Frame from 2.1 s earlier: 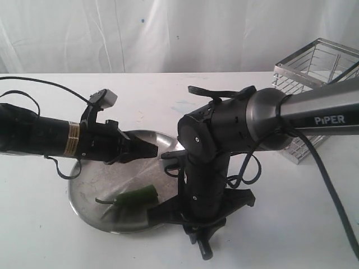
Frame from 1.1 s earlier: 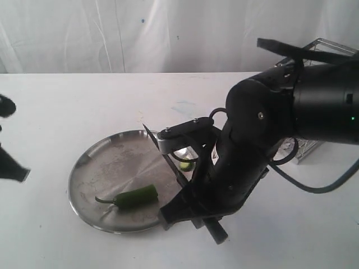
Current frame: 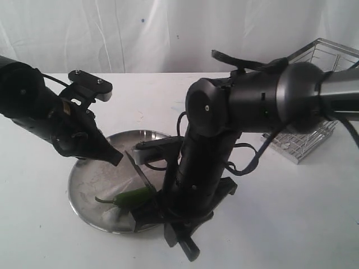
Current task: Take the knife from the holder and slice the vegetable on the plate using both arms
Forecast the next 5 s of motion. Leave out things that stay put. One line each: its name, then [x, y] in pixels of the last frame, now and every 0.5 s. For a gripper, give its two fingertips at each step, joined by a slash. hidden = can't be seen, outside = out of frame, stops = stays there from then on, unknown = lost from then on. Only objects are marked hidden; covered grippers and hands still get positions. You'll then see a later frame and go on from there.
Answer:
black knife: [161, 205] [165, 209] [168, 212] [169, 213] [166, 213] [165, 212] [163, 213] [162, 214] stops
robot's left gripper: [103, 151]/[105, 152] [110, 157]/[112, 158] [116, 153]/[118, 153] [117, 153]/[119, 153] [121, 149]/[123, 149] [113, 146]/[114, 148] [130, 147]/[132, 148] [121, 127]/[123, 128] [121, 128]/[123, 129] [135, 135]/[136, 135] [151, 153]/[152, 152]
robot's right gripper: [169, 247]/[179, 242] [174, 253]/[185, 249] [174, 255]/[184, 252] [173, 257]/[184, 253] [169, 252]/[180, 249] [167, 251]/[178, 248] [165, 252]/[176, 249] [161, 251]/[172, 249] stops

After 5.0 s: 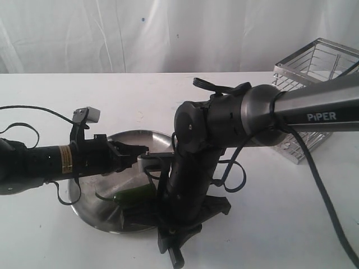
black knife: [160, 215] [160, 215] [161, 216] [161, 217] [161, 218] [162, 222] [165, 227] [168, 230] stops
round steel plate: [131, 182] [131, 182] [131, 182] [131, 182] [131, 182] [131, 182] [132, 186] [134, 190] [134, 190] [134, 192] [132, 193]
green chili pepper: [134, 195] [134, 194] [134, 196] [134, 196] [134, 196] [134, 197] [139, 200] [144, 204] stops
robot's left gripper: [151, 153]/[152, 152] [153, 160]/[154, 160] [145, 176]/[146, 176] [153, 150]/[154, 149] [154, 170]/[155, 171] [154, 174]/[155, 174] [155, 175]/[156, 175] [163, 162]/[164, 162] [166, 180]/[167, 180] [166, 186]/[167, 186] [163, 189]/[164, 189]
robot's right gripper: [161, 254]/[172, 252] [160, 253]/[171, 251] [161, 254]/[172, 252] [162, 255]/[172, 254] [161, 255]/[172, 253] [165, 261]/[176, 259] outside/[180, 268] outside outside outside outside

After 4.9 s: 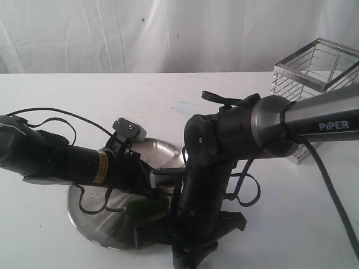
black knife: [170, 230] [172, 227] [169, 225] [170, 226] [167, 224] [163, 222] [163, 225] [163, 227] [163, 227] [163, 229] [160, 235]
green chili pepper: [145, 206] [144, 206] [139, 208] [142, 206] [141, 201] [138, 200] [138, 203] [138, 203] [138, 203] [137, 207] [132, 214]
robot's left gripper: [163, 189]/[165, 189] [162, 188]/[163, 188] [155, 178]/[157, 178] [149, 139]/[151, 140] [135, 95]/[137, 95] [120, 126]/[122, 127] [129, 148]/[131, 149] [145, 162]/[146, 162] [159, 170]/[160, 170] [160, 180]/[161, 181] [162, 182]/[163, 182]
robot's right gripper: outside [182, 267]/[193, 264] outside/[190, 266] [181, 268]/[192, 265] [173, 265]/[184, 263] [166, 262]/[176, 260] outside/[177, 268] outside outside outside outside

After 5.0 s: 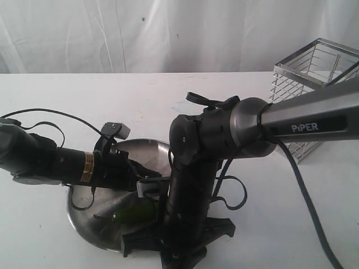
black knife: [160, 235] [159, 234] [159, 234] [160, 237] [159, 245] [156, 252] [155, 255] [155, 256] [155, 257] [154, 257] [153, 252]
round steel plate: [132, 195] [132, 195] [132, 195] [132, 195] [130, 197] [127, 198] [127, 198] [127, 198] [127, 198] [127, 199] [124, 200]
green chili pepper: [132, 214] [132, 214] [132, 214] [130, 218] [127, 223] [123, 226] [124, 225] [124, 226] [124, 226] [123, 227] [120, 227]
robot's left gripper: [162, 182]/[163, 182] [163, 151]/[164, 151] [81, 131]/[83, 132] [84, 143]/[86, 144] [115, 160]/[116, 162] [108, 175]/[109, 176] [126, 181]/[127, 182] [143, 180]/[145, 181] [153, 181]/[154, 181] [154, 192]/[155, 192] [143, 198]/[145, 197]

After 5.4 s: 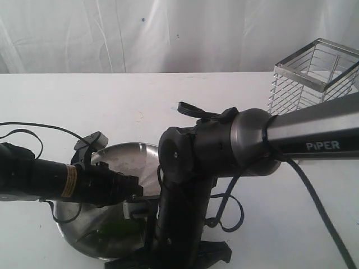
black knife: [151, 248] [152, 238] [152, 227] [172, 203] [196, 182] [199, 173] [199, 171] [198, 170] [196, 167] [192, 164] [159, 179]
green chili pepper: [118, 228] [117, 224] [117, 220] [118, 220] [125, 231] [125, 231] [122, 226] [113, 194] [113, 188] [111, 186] [110, 185]
robot's left gripper: [143, 200]/[144, 199] [146, 197]/[147, 197] [159, 151]/[160, 151] [93, 143]/[94, 144] [111, 188]/[119, 219] [128, 154]/[144, 180] [118, 205]/[129, 236] [114, 196]/[121, 214] [112, 184]/[119, 201] [112, 169]/[128, 203] [62, 93]/[64, 94]
robot's right gripper: outside outside outside outside [202, 237]/[212, 232] [203, 230]/[213, 225] [202, 227]/[212, 222] [202, 226]/[211, 221] [198, 221]/[208, 217] [195, 221]/[205, 216] [172, 244]/[182, 241]

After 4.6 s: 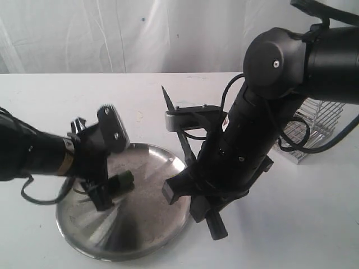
black knife: [191, 164] [151, 183] [141, 186] [133, 188] [137, 185] [142, 185] [142, 192] [139, 195] [139, 201] [140, 203] [142, 207]
robot's left gripper: [115, 154]/[133, 189] [69, 103]/[71, 104] [114, 112]/[115, 112] [138, 122]/[139, 121] [137, 141]/[138, 140] [132, 143]/[133, 143] [113, 112]/[114, 111] [116, 126]/[117, 126] [119, 130]/[120, 129] [115, 132]/[116, 132] [120, 139]/[121, 139]
robot's right gripper: [193, 219]/[203, 215] [153, 236]/[163, 234] [132, 253]/[143, 250] [128, 235]/[138, 233] [141, 229]/[150, 227] [141, 222]/[151, 220] [144, 228]/[154, 225] [136, 237]/[146, 234] [142, 240]/[152, 236] [143, 242]/[154, 239] [148, 249]/[158, 246]

